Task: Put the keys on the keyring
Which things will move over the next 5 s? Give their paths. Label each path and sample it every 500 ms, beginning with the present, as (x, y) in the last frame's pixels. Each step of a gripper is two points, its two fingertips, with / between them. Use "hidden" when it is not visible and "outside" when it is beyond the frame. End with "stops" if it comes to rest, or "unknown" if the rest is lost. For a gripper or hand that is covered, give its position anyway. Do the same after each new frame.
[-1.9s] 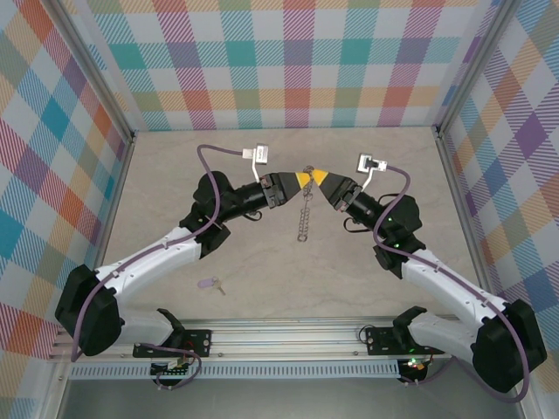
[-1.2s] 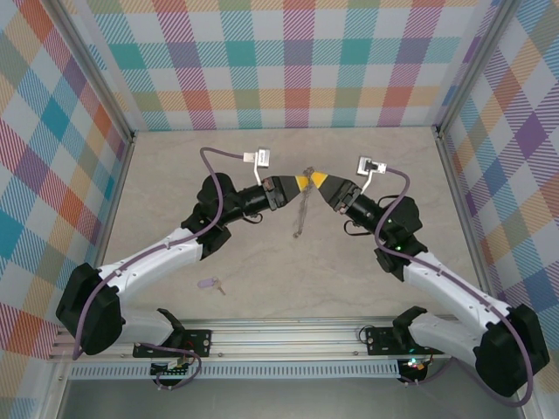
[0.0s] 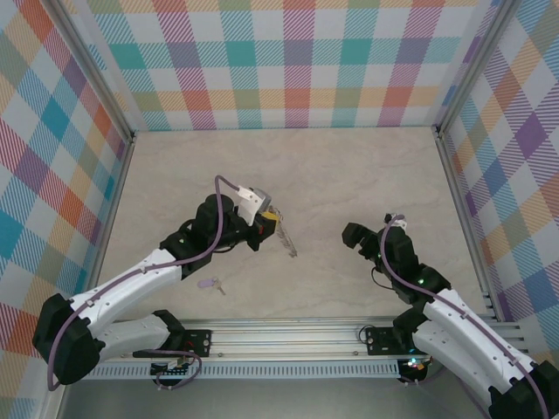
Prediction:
large metal keyring with small rings: (282, 230) (296, 237) (273, 223) (253, 204) (233, 185) (222, 178) (214, 174) (223, 181) (226, 181) (240, 189) (256, 208)
robot's left gripper: (278, 220)/(278, 220) (283, 219)/(283, 219) (272, 204)/(272, 204) (245, 177)/(245, 177) (219, 161)/(219, 161) (202, 157)/(202, 157) (203, 158)/(203, 158) (204, 159)/(204, 158) (209, 158)/(210, 158) (224, 165)/(224, 165) (241, 184)/(241, 184)
robot's right gripper: (349, 227)/(374, 240) (345, 222)/(369, 231) (320, 238)/(339, 242) (273, 281)/(295, 277) (226, 278)/(242, 275) (210, 280)/(225, 275) (209, 280)/(219, 276) (218, 276)/(220, 276) (262, 269)/(262, 269) (299, 265)/(299, 265) (311, 251)/(311, 251)

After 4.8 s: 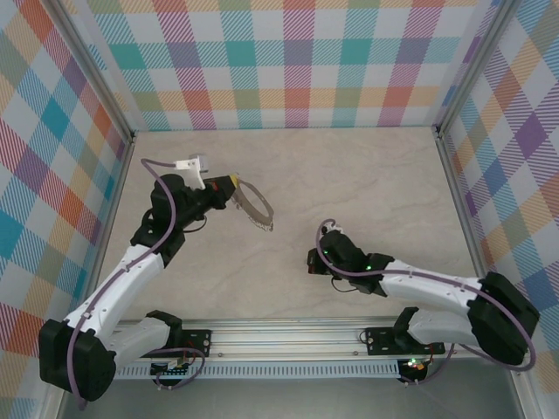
large metal keyring with small rings: (252, 203) (262, 216) (269, 224) (281, 239) (275, 239) (282, 239) (286, 237) (280, 234) (285, 231) (281, 227) (278, 228)
key with purple tag: hidden hidden (316, 233) (298, 219) (291, 220) (287, 220) (284, 220) (287, 222) (288, 222) (285, 217) (284, 211)
robot's left gripper: (235, 177)/(235, 177) (248, 197)/(248, 197) (263, 210)/(263, 210) (275, 218)/(275, 218) (276, 219)/(277, 219) (277, 218)/(277, 218) (278, 218)/(278, 218) (277, 215)/(277, 215) (277, 212)/(277, 213) stops
robot's right gripper: (309, 257)/(310, 257) (318, 240)/(318, 240) (320, 224)/(320, 224) (300, 211)/(300, 211) (293, 211)/(293, 211) (286, 211)/(286, 211) (283, 209)/(283, 209) (288, 213)/(288, 213) (290, 216)/(290, 216) (286, 210)/(287, 210) (284, 203)/(284, 203)

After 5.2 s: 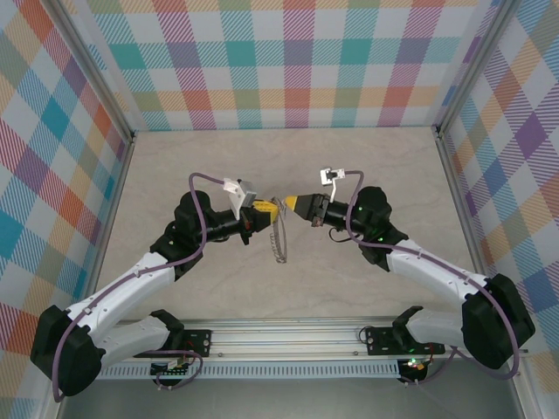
large metal keyring with small rings: (278, 230) (285, 230) (283, 228) (283, 226) (284, 226) (283, 228) (282, 228) (283, 226) (285, 224) (291, 215) (291, 218)
robot's left gripper: (277, 209)/(277, 209) (277, 207)/(277, 208) (278, 208)/(278, 208) (278, 208)/(279, 208) (279, 208)/(279, 208) (278, 207)/(278, 207) (278, 206)/(278, 206) (279, 203)/(279, 203) (282, 199)/(282, 199) (287, 195)/(287, 195) (289, 193)/(289, 193)
robot's right gripper: (288, 199)/(288, 199) (289, 200)/(289, 200) (293, 201)/(293, 201) (288, 205)/(288, 205) (286, 200)/(286, 200) (287, 203)/(287, 203) (287, 205)/(287, 205) (286, 207)/(286, 207) (308, 204)/(310, 202) (302, 196)/(306, 194) (294, 192)/(296, 190)

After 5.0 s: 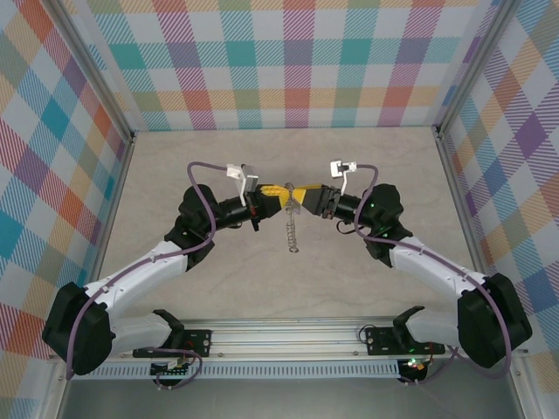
key with purple tag: (293, 205) (293, 203) (297, 210) (303, 216) (302, 214) (300, 212) (298, 211) (295, 208) (289, 200) (292, 196) (294, 196)
robot's left gripper: (289, 193)/(289, 193) (288, 192)/(288, 193) (281, 182)/(289, 192) (284, 175)/(289, 183) (292, 191)/(294, 197) (292, 195)/(294, 199) (294, 198)/(294, 198) (295, 202)/(295, 203) (289, 189)/(289, 189) (291, 185)/(291, 185) (291, 185)/(291, 185)
robot's right gripper: (294, 192)/(295, 190) (293, 193)/(293, 193) (296, 200)/(296, 200) (301, 204)/(301, 204) (298, 206)/(298, 206) (297, 201)/(297, 201) (297, 199)/(297, 199) (298, 198)/(302, 196) (314, 203)/(324, 202) (298, 203)/(312, 200) (294, 200)/(303, 197)

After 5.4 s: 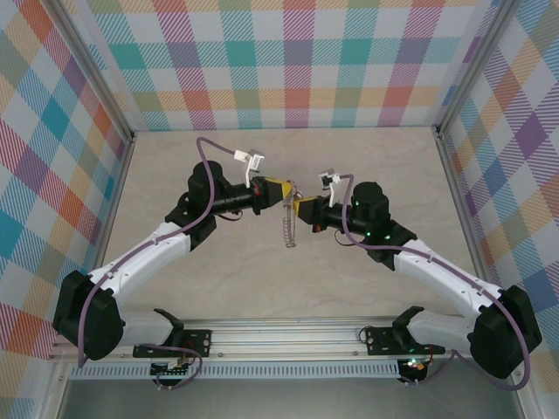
large metal keyring with small rings: (289, 214) (291, 210) (284, 208) (290, 204) (289, 206) (283, 213) (279, 216) (277, 216) (278, 216) (278, 212) (283, 207)
key with purple tag: (294, 198) (293, 202) (291, 197) (290, 194) (286, 195) (282, 199) (278, 202) (277, 205) (278, 204) (279, 199) (285, 195)
robot's left gripper: (290, 187)/(290, 187) (288, 184)/(289, 184) (287, 185)/(288, 185) (286, 181)/(286, 181) (284, 181)/(284, 181) (280, 180)/(280, 180) (273, 186)/(273, 186) (273, 188)/(273, 188) (271, 186)/(271, 187) (274, 180)/(274, 180) (279, 178)/(280, 178)
robot's right gripper: (293, 204)/(293, 204) (289, 209)/(290, 209) (281, 211)/(281, 211) (296, 237)/(316, 229) (340, 215)/(372, 225) (343, 217)/(374, 220) (332, 208)/(363, 216) (322, 186)/(352, 192) (315, 191)/(334, 198) (307, 193)/(314, 195) (297, 188)/(301, 189)

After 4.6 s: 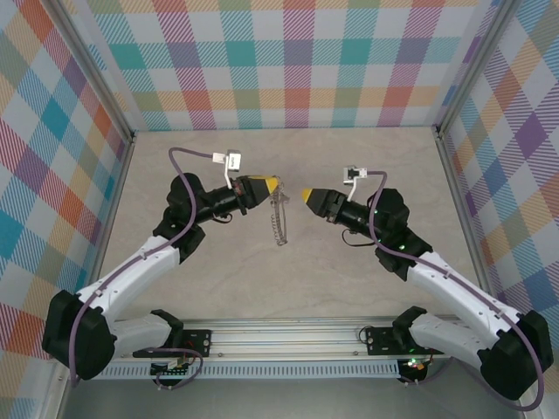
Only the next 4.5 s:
large metal keyring with small rings: (278, 211) (284, 206) (285, 205) (285, 204) (285, 203) (290, 201) (298, 192) (292, 194) stops
key with purple tag: (279, 198) (286, 195) (286, 193) (286, 192) (287, 191) (296, 188) (305, 177) (300, 179) stops
robot's left gripper: (275, 180)/(275, 180) (280, 177)/(280, 177) (280, 176)/(281, 176) (281, 176)/(281, 176) (282, 175)/(282, 175) (279, 165)/(284, 169) (288, 165)/(291, 169) (284, 161)/(286, 166) (287, 162)/(288, 166) (290, 160)/(291, 163)
robot's right gripper: (303, 192)/(309, 194) (296, 187)/(300, 188) (292, 181)/(296, 182) (287, 179)/(291, 179) (288, 180)/(288, 180) (300, 171)/(300, 171) (301, 164)/(301, 164) (297, 166)/(297, 166) (296, 162)/(296, 162) (295, 162)/(295, 162)

